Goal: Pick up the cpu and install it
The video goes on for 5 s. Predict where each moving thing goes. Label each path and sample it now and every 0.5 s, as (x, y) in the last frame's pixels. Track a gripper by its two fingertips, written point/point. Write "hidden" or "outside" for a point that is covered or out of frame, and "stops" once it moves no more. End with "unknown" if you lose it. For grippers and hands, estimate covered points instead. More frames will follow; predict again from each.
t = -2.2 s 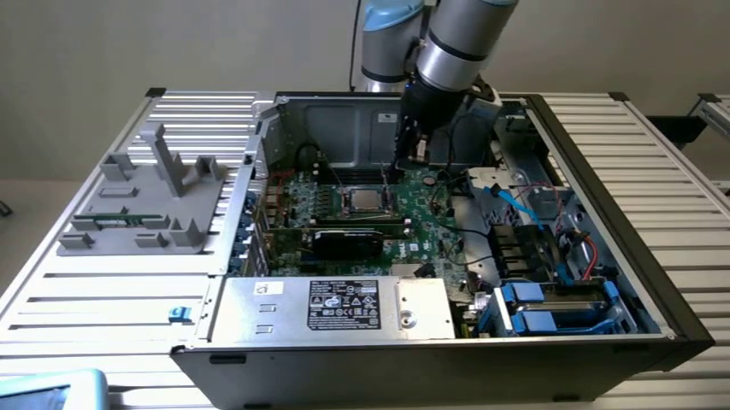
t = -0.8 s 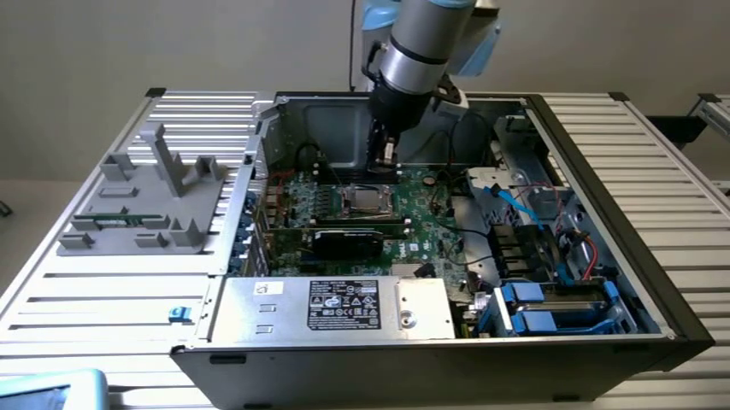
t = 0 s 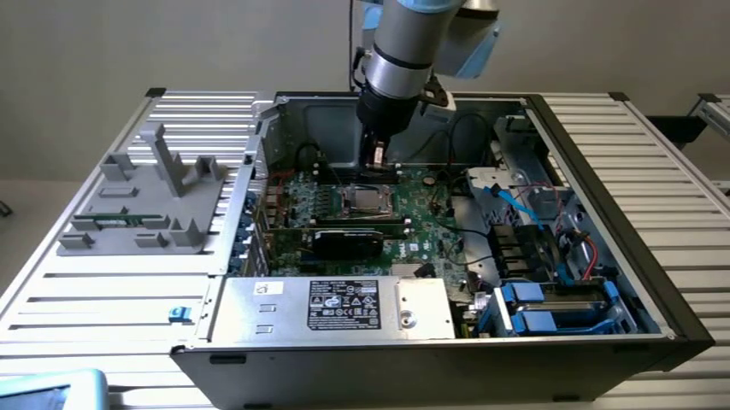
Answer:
thin metal CPU socket lever: (376, 196) (375, 197) (373, 199) (372, 202) (370, 204) stops
gripper: (361, 181)/(361, 180) (360, 183)/(360, 183) (357, 186)/(356, 185) (353, 188)/(353, 187) (352, 190)/(352, 189) (350, 191)/(350, 191) stops

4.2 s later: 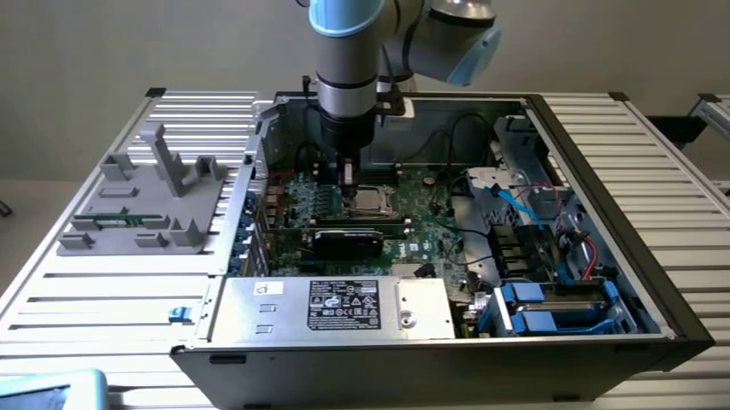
gripper: (349, 194)/(349, 193) (348, 195)/(348, 194) (348, 195)/(348, 195) (348, 195)/(348, 195) (348, 196)/(348, 195) (348, 196)/(348, 195) (347, 196)/(347, 196) (345, 196)/(345, 196) (341, 195)/(341, 194) (337, 189)/(337, 188) (333, 181)/(333, 180)

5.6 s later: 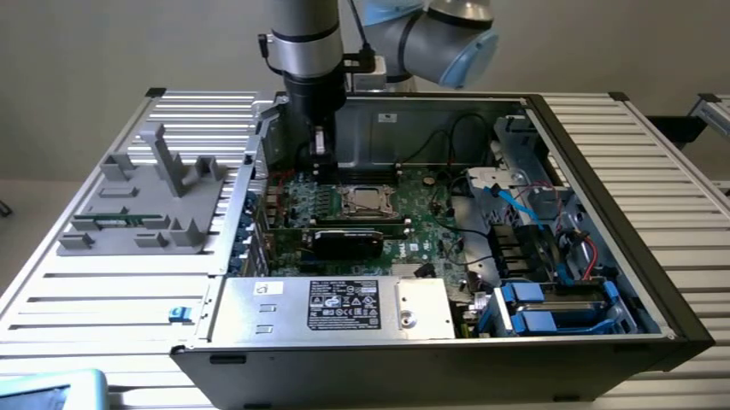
gripper: (330, 169)/(330, 169) (329, 159)/(329, 158) (328, 152)/(328, 151) stops

